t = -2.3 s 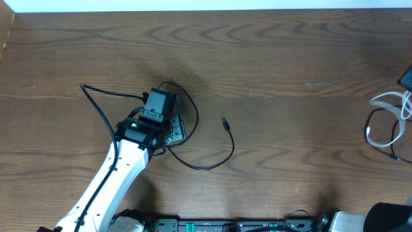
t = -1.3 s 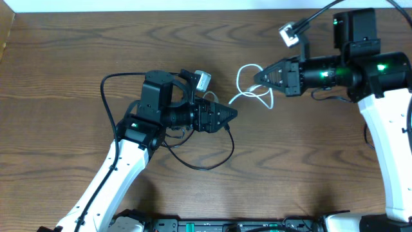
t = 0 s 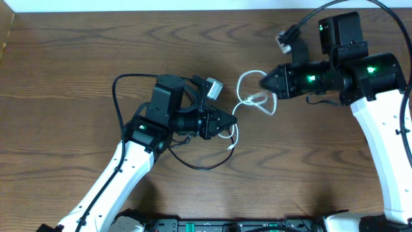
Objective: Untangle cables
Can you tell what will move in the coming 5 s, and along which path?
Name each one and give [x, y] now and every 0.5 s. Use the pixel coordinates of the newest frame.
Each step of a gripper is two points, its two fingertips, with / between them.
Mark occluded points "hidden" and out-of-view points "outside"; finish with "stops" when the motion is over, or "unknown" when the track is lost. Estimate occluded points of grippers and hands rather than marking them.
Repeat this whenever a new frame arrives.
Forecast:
white cable: [248, 108] [261, 120] [261, 120] [256, 117] [259, 106] [254, 100] [245, 97] [239, 93] [239, 93] [238, 93] [239, 98]
robot's left gripper: [236, 120]/[236, 120] [211, 128]/[212, 128] [204, 121]/[205, 121] [241, 87]/[242, 87] [252, 80]/[253, 81] [248, 77]/[249, 78] [253, 80]/[253, 80] [239, 71]/[239, 71] [240, 69]/[240, 70] [240, 69]/[240, 69] [240, 70]/[240, 73]
robot's right gripper: [265, 83]/[265, 83] [350, 83]/[350, 83] [373, 86]/[373, 86] [292, 91]/[294, 91] [241, 102]/[257, 95] [245, 88]/[265, 79] [243, 68]/[258, 57] [234, 85]/[250, 67] [236, 81]/[243, 72] [231, 88]/[236, 79] [237, 85]/[237, 85]

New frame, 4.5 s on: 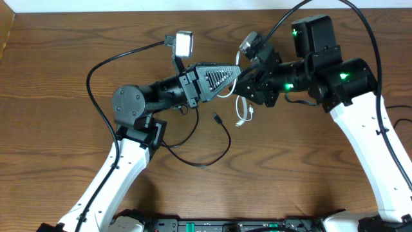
white cable: [238, 93] [239, 98] [308, 82] [375, 102] [396, 108] stops
black USB cable: [187, 130] [187, 130] [187, 130] [187, 130] [187, 130] [187, 130] [219, 133] [233, 142] [234, 144] stops
robot's left gripper: [240, 69]/[240, 69] [240, 70]/[240, 73] [220, 101]/[238, 103] [154, 114]/[181, 106] [141, 114]/[170, 107] [156, 117]/[163, 116] [203, 102]/[203, 102] [230, 129]/[230, 130] [226, 135]/[227, 136] [232, 141]/[232, 142] [231, 136]/[232, 137]
robot's right gripper: [231, 88]/[236, 79] [237, 85]/[237, 85] [322, 59]/[322, 59] outside [375, 67]/[397, 80] [308, 78]/[329, 80] [269, 87]/[292, 81] [239, 96]/[260, 93] [220, 102]/[234, 108] [215, 108]/[219, 110] [215, 110]/[217, 111]

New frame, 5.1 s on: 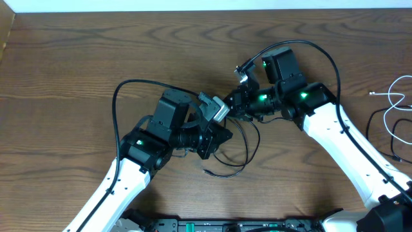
black USB cable: [235, 144] [234, 143] [283, 126] [356, 99] [387, 97] [381, 101] hidden hidden [390, 90] stops
robot's left gripper: [231, 134]/[232, 135] [220, 128]/[233, 140] [185, 116]/[211, 125] [176, 119]/[202, 125] [173, 119]/[199, 124] [171, 119]/[198, 123] [171, 116]/[198, 121] [132, 128]/[162, 120] [116, 163]/[145, 148] [105, 159]/[139, 149] [105, 159]/[139, 149]
robot's right gripper: [215, 110]/[218, 112] [216, 111]/[216, 111] [273, 98]/[273, 98] outside outside outside [401, 76]/outside [306, 81]/[341, 80] [301, 101]/[336, 100] [318, 139]/[359, 137] [317, 155]/[358, 154]

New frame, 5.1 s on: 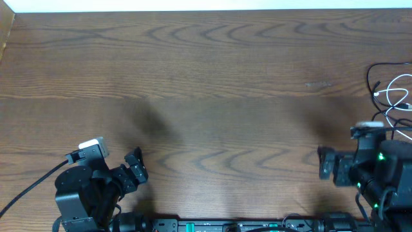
robot's left gripper: [105, 159]/[139, 149] [105, 159]/[139, 149] [105, 159]/[139, 149] [105, 159]/[139, 149] [105, 159]/[139, 149] [105, 159]/[139, 149] [109, 144]/[144, 140] [119, 125]/[152, 125] [122, 130]/[155, 131] stops
robot's right gripper: [320, 148]/[361, 148] [325, 123]/[370, 120] [316, 123]/[356, 122] [307, 131]/[345, 128] stops

